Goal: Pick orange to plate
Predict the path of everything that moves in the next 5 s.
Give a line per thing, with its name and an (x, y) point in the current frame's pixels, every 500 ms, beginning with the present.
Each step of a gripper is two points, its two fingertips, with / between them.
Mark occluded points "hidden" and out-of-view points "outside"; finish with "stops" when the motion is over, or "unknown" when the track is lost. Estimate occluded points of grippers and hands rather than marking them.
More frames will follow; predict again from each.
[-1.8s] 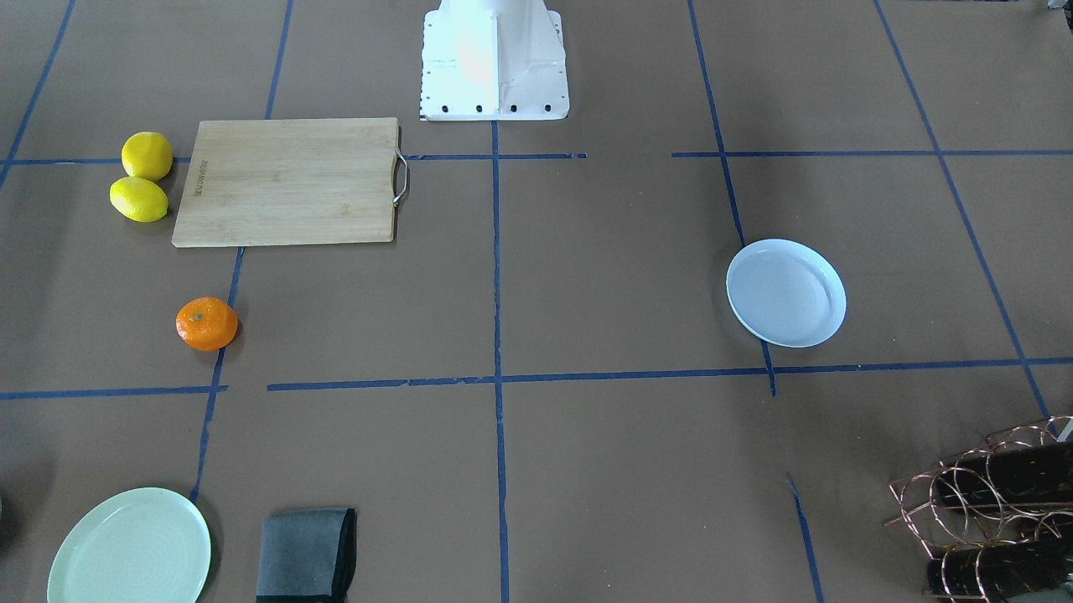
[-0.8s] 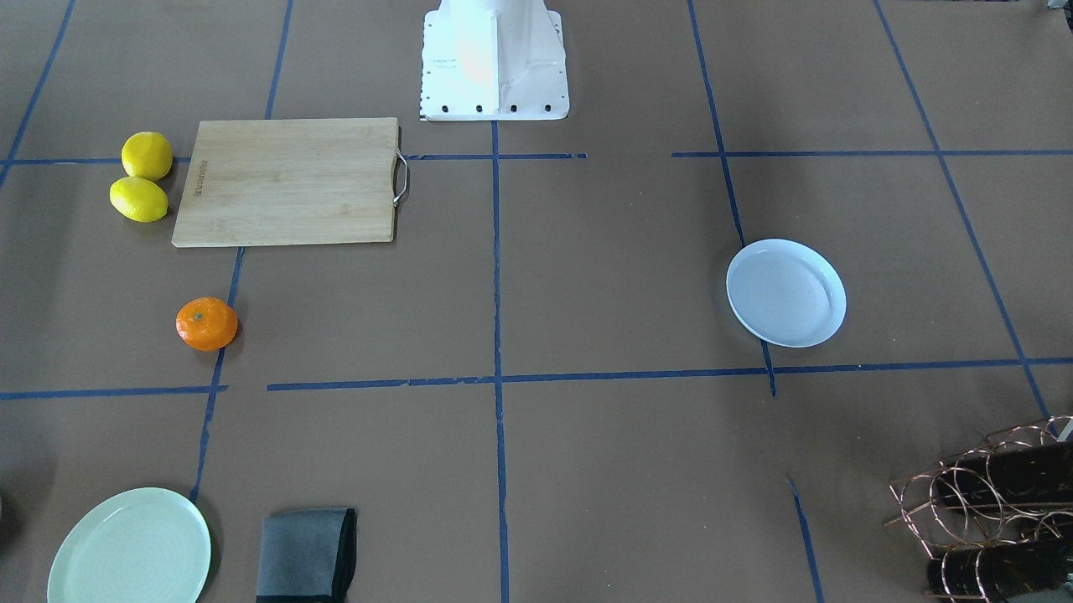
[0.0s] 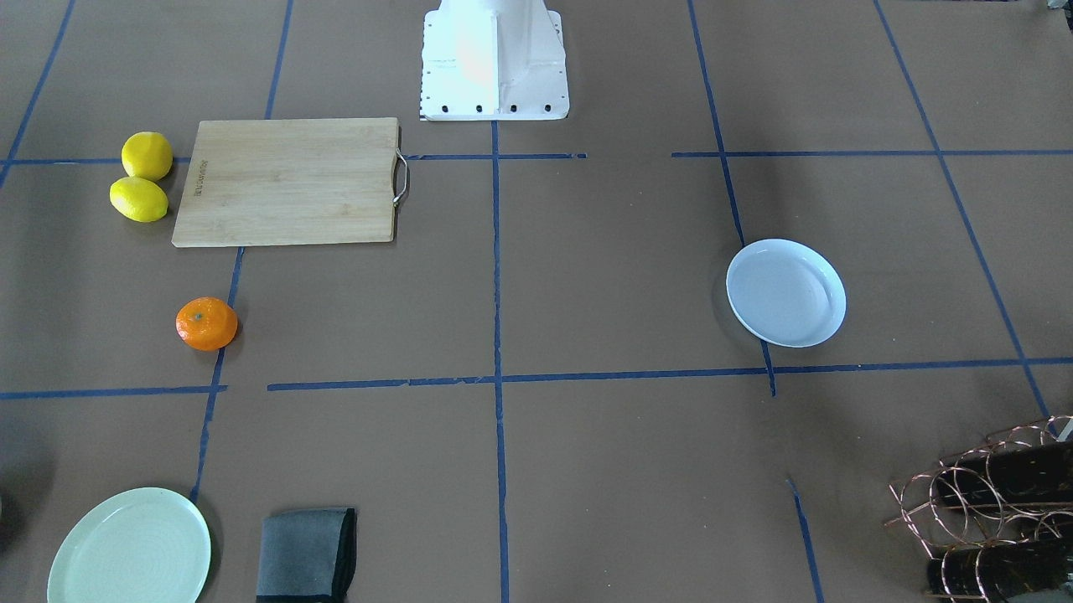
pale blue plate: (786, 293) (786, 293) (786, 293) (786, 293) (786, 293) (786, 293) (786, 293) (776, 288) (759, 281) (625, 294) (499, 305)
robot's left gripper: outside outside (1042, 253)/(975, 227) (957, 262)/(903, 253) (888, 271)/(850, 271) (858, 274)/(823, 275) (847, 281)/(814, 282) (834, 286)/(820, 286) (813, 280)/(812, 280) (710, 304)/(709, 304) (560, 302)/(559, 302)

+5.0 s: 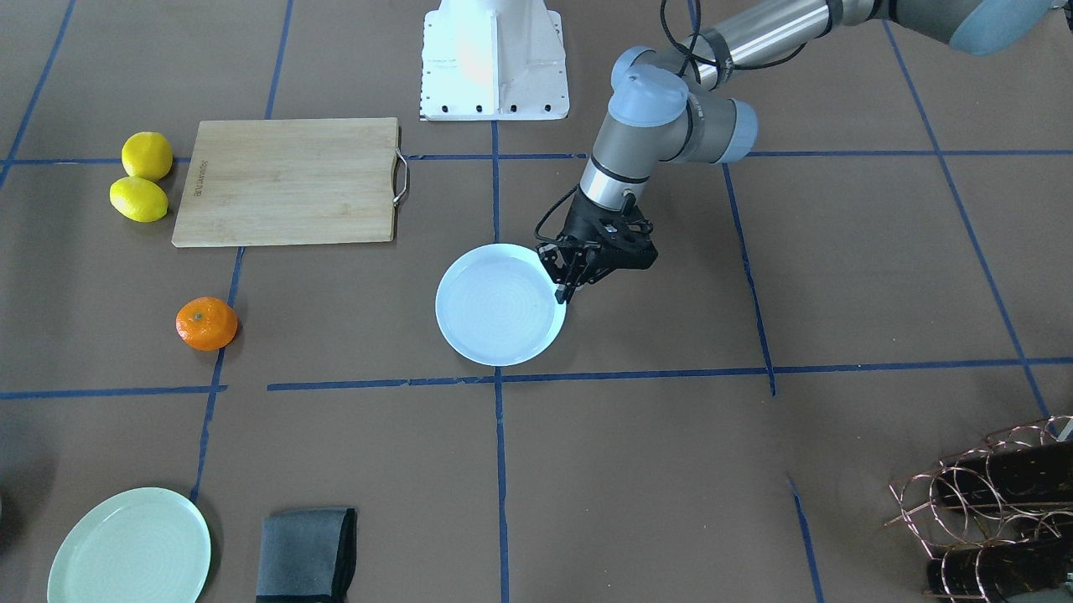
robot's left gripper: (564, 302)/(563, 302) (544, 302)/(543, 302) (565, 300)/(543, 298) (700, 284)/(639, 270) (996, 283)/(917, 259) outside outside outside stops
robot's right gripper: outside outside outside outside outside outside outside (16, 261)/outside (142, 301)/(69, 324) (224, 305)/(156, 323) (241, 307)/(175, 324)

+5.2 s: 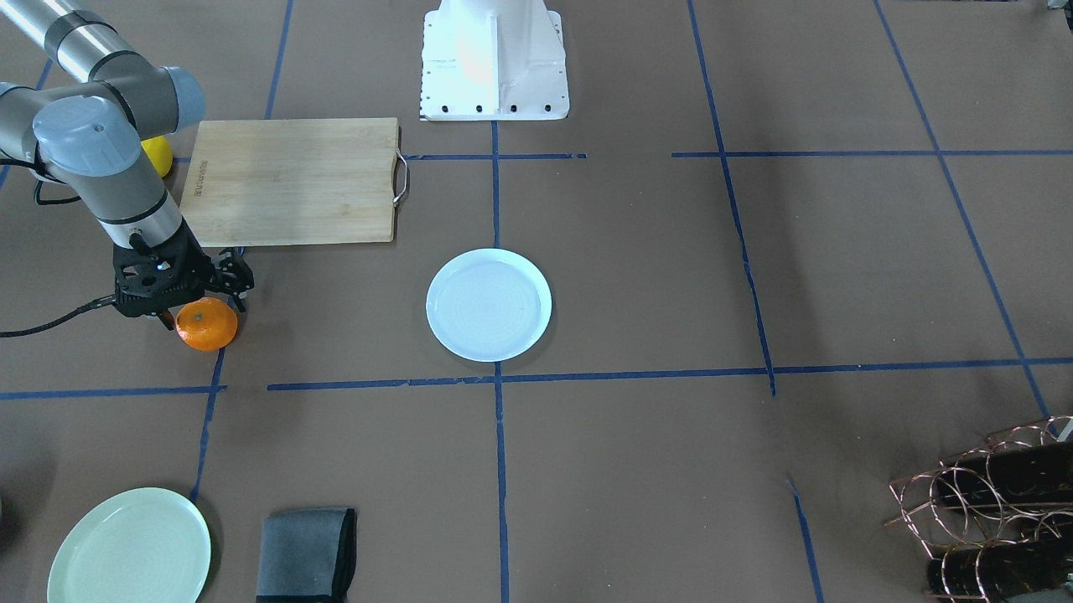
orange: (206, 323) (206, 323) (216, 325) (310, 328) (392, 322) (448, 317) (493, 313) stops
robot's right gripper: (242, 312)/(177, 329) (241, 323)/(175, 338) (242, 329)/(189, 341) (338, 331)/(286, 343) (485, 331)/(433, 334) (520, 322)/(472, 323) (525, 319)/(466, 319) (504, 325)/(437, 330) (266, 341)/(179, 369) outside outside

